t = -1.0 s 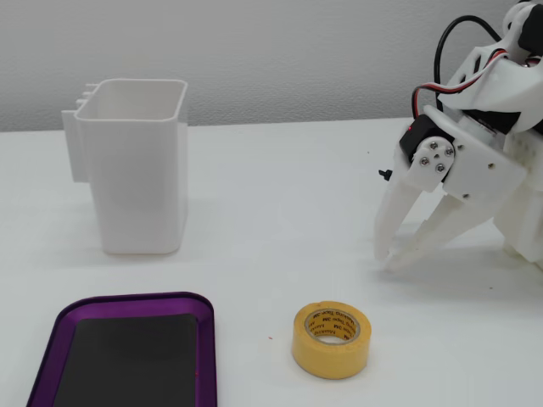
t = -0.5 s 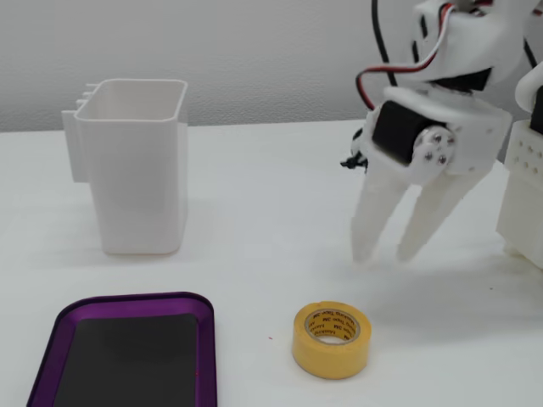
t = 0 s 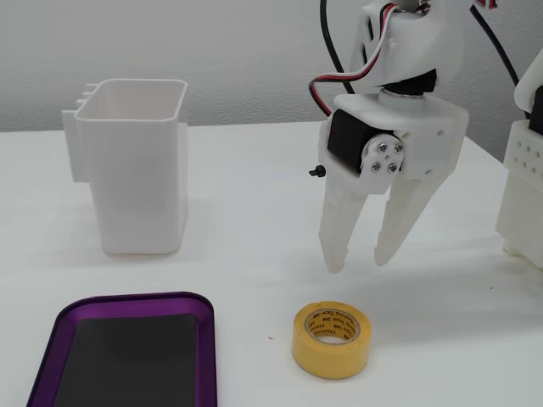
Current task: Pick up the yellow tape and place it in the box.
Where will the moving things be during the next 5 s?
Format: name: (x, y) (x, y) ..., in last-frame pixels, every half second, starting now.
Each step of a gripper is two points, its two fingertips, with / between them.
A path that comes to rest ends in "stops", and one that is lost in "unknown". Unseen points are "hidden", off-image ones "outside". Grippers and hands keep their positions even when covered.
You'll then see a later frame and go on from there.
yellow tape roll: (332, 340) (332, 340) (332, 340) (332, 340) (332, 340) (288, 261) (181, 230) (132, 360) (103, 378) stops
white robot gripper: (334, 271)/(380, 264) (353, 308)/(398, 295) (337, 311)/(381, 301) (340, 327)/(383, 316) (337, 342)/(379, 333) (300, 267)/(329, 274) (196, 240)/(217, 262) (148, 363)/(176, 373) (130, 363)/(185, 360) (213, 167)/(268, 183) (283, 152)/(329, 173)

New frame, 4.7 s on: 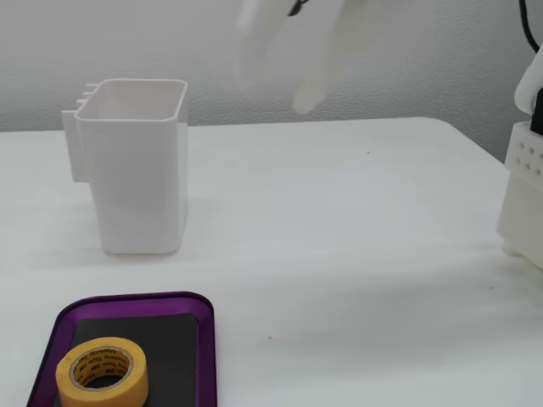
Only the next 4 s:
white robot gripper: (247, 88)/(301, 112) (308, 194)/(348, 214) (349, 259)/(378, 275) (362, 263)/(383, 275) (374, 267)/(388, 275) (382, 270)/(391, 275) stops

